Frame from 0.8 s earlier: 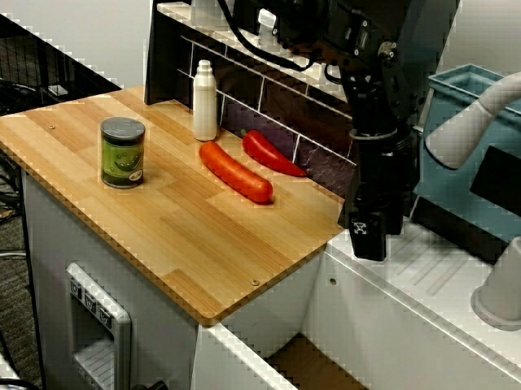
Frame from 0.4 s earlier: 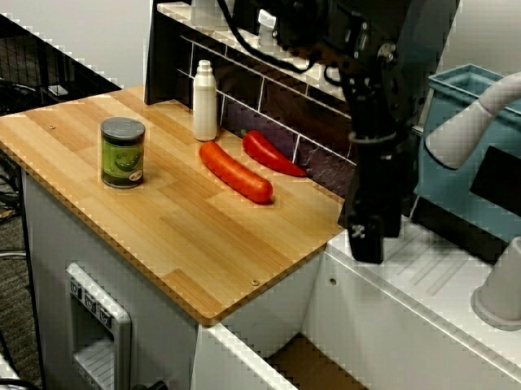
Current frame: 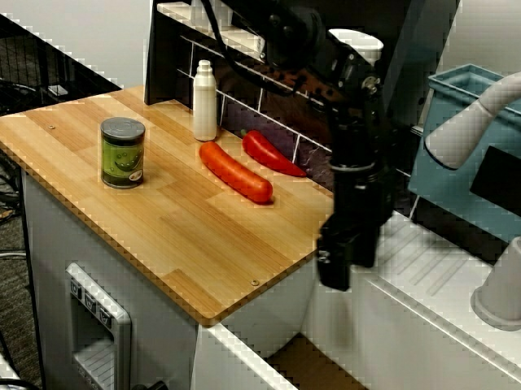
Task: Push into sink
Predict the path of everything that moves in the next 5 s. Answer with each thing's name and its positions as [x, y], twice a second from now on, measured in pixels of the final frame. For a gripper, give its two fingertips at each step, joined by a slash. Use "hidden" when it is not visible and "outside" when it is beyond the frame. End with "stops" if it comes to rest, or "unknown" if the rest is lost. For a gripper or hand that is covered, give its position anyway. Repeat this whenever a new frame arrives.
black robot gripper: [335, 288]/[363, 264] [321, 270]/[351, 250] [291, 256]/[329, 239] [242, 243]/[294, 226] [216, 207]/[269, 189] [195, 168]/[246, 154] [174, 128]/[223, 119] [153, 95]/[200, 90] [126, 89]/[175, 84] [104, 84]/[153, 81] [85, 89]/[133, 86]

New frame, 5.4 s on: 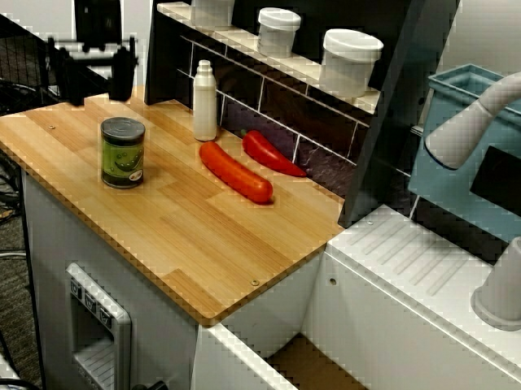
green can: [123, 153] [136, 170] [157, 186] [194, 204] [233, 223] [317, 288] [330, 386] [352, 380] [357, 379] stops
black robot gripper: [74, 104]/[120, 100] [95, 157]/[136, 146] [122, 206]/[157, 187] [159, 232]/[186, 210] [196, 248]/[217, 225] [287, 294]/[300, 267] [339, 344]/[350, 315] stops

